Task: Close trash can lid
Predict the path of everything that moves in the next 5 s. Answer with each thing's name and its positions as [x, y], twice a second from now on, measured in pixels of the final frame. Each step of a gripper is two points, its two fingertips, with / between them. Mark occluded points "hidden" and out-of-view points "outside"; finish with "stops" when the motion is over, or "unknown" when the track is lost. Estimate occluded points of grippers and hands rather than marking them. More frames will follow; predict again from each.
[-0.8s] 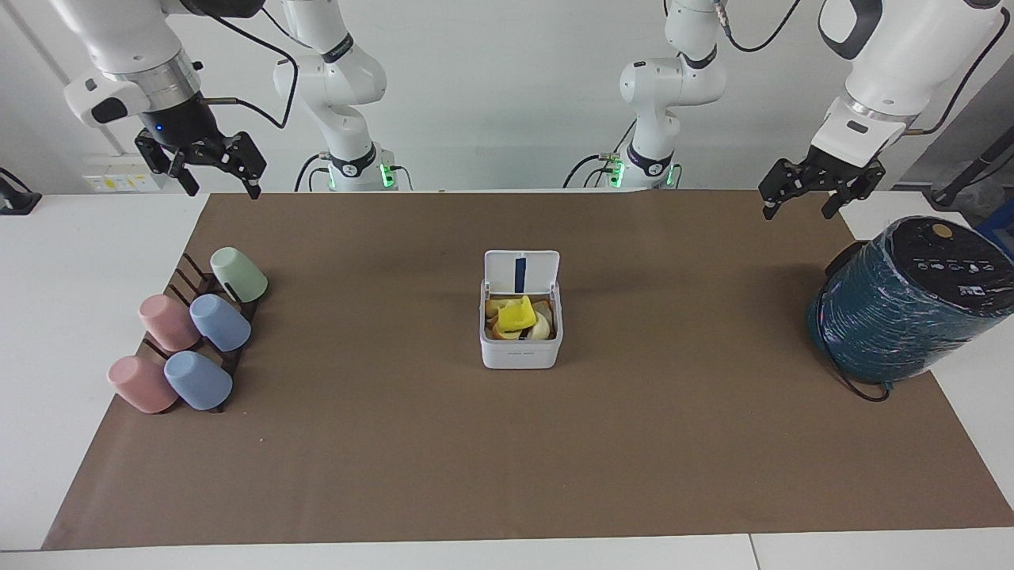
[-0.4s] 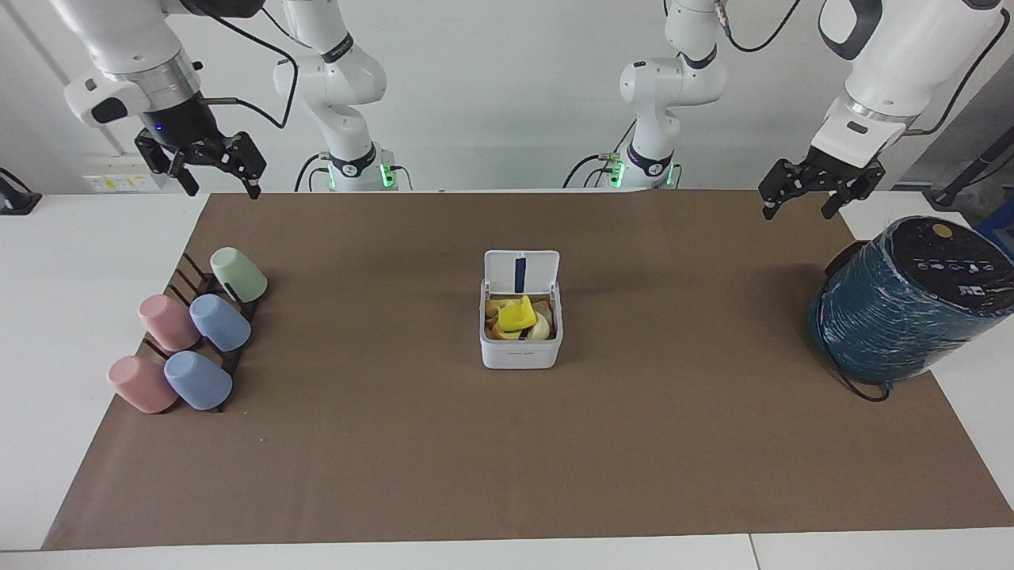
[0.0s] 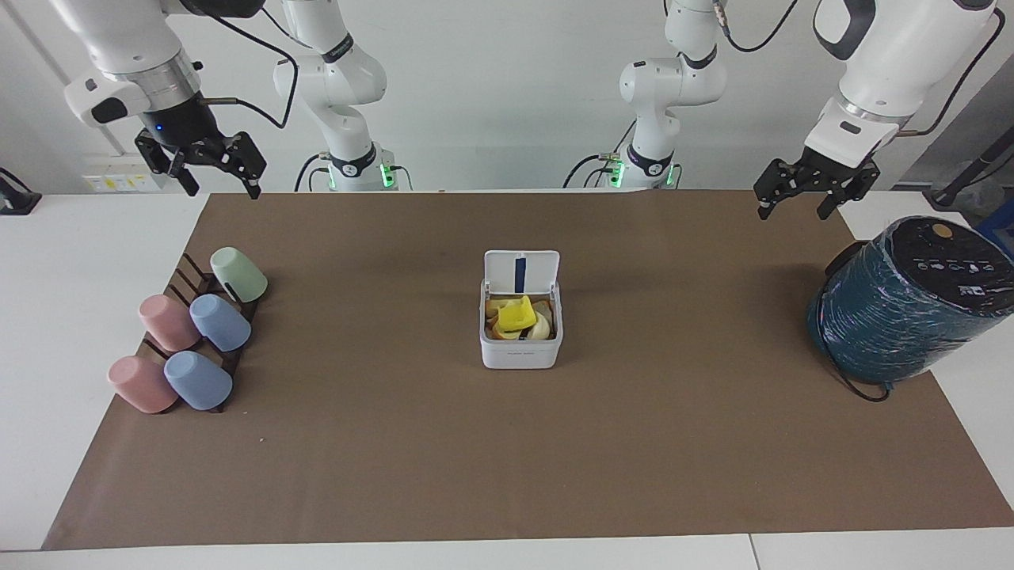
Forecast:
white trash can lid: [521, 272] [521, 272] [521, 272] [521, 272] [521, 276] [521, 295] [520, 307] stops
robot's left gripper: [766, 215]/[822, 214] [712, 218]/[767, 221] [624, 214]/[675, 219] [554, 218]/[562, 219] [527, 257]/[528, 257] [531, 301]/[531, 301] [521, 329]/[522, 329] [516, 328]/[517, 328] [533, 301]/[537, 301] [599, 278]/[642, 276] [694, 256]/[743, 254]

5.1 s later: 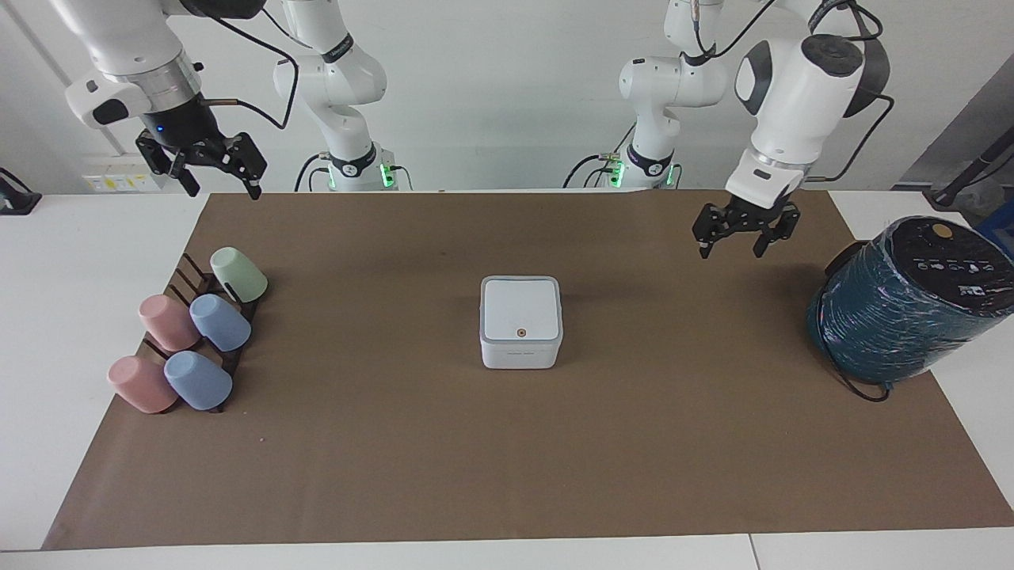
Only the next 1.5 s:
robot's left gripper: [708, 255]/[758, 253] [786, 239]/[842, 238] [787, 229]/[840, 228] [785, 230]/[838, 228]

